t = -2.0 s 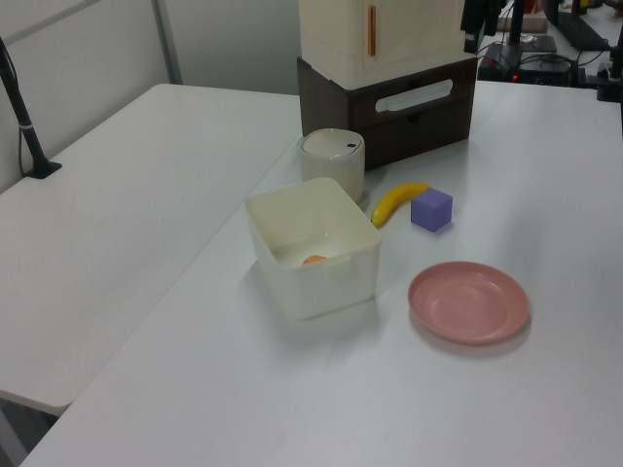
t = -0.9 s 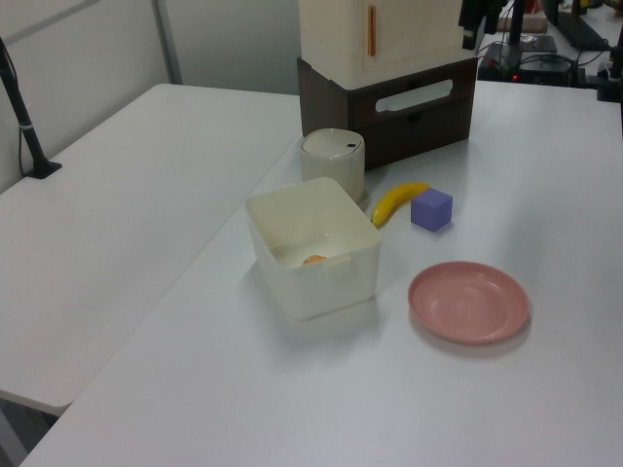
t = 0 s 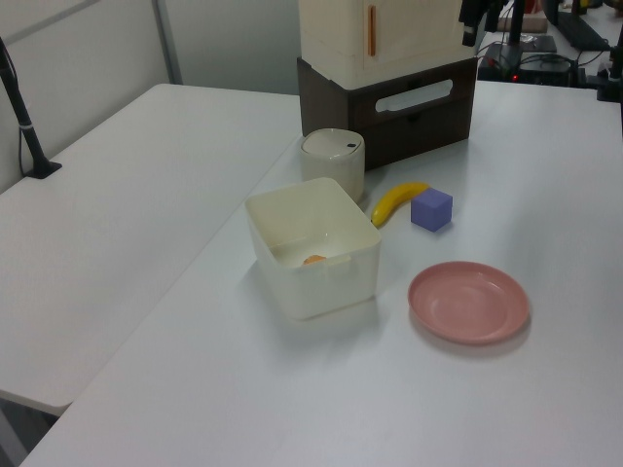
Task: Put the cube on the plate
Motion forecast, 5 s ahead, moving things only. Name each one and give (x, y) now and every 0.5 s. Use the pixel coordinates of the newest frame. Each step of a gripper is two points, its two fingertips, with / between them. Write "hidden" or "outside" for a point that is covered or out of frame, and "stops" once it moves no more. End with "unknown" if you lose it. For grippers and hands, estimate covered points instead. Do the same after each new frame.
black robot gripper: (468, 44)/(491, 30) (468, 44)/(491, 30) (468, 44)/(491, 30) (468, 44)/(491, 30) (468, 45)/(491, 30) (467, 46)/(490, 31) (467, 46)/(489, 32) (466, 47)/(489, 32) (466, 47)/(488, 32) (466, 48)/(487, 33) (463, 64)/(484, 47)

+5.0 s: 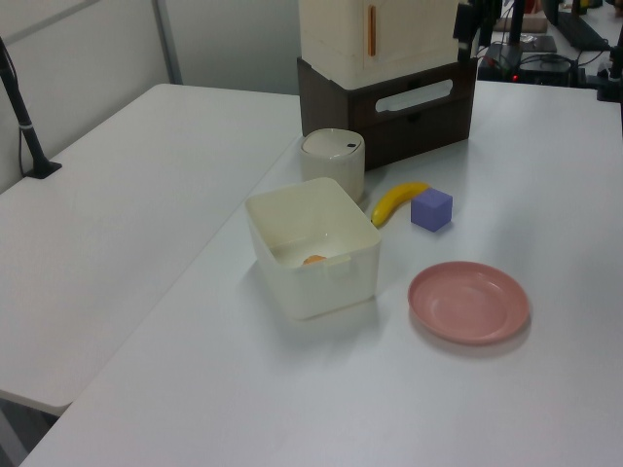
purple cube: (431, 209) (431, 209) (431, 209) (431, 209) (431, 209) (431, 209) (428, 207) (437, 213) (455, 243) (468, 263) (464, 295)
black robot gripper: (463, 61)/(485, 44) (453, 122)/(467, 100) (445, 178)/(457, 153) (437, 206)/(452, 178) (435, 220)/(452, 190) (433, 221)/(445, 197) (430, 217)/(440, 195) (443, 225)/(448, 201) (464, 255)/(464, 229) (479, 276)/(477, 245) (474, 275)/(480, 230)

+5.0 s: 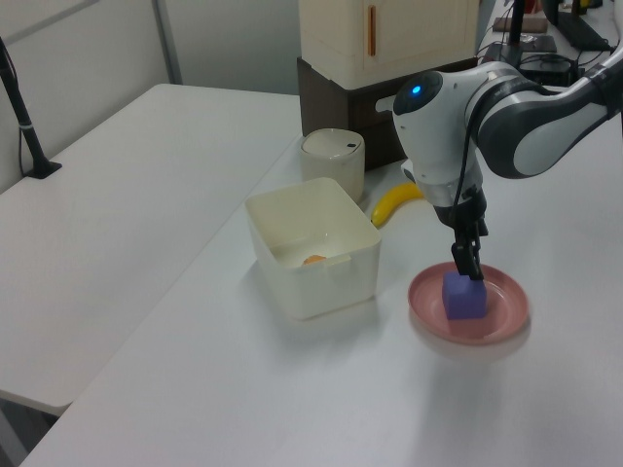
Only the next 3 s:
black robot gripper: (476, 278)/(481, 233) (445, 193)/(462, 159) (444, 78)/(470, 61) (451, 3)/(479, 13) (455, 21)/(482, 15) (456, 39)/(480, 25) (456, 48)/(477, 32)

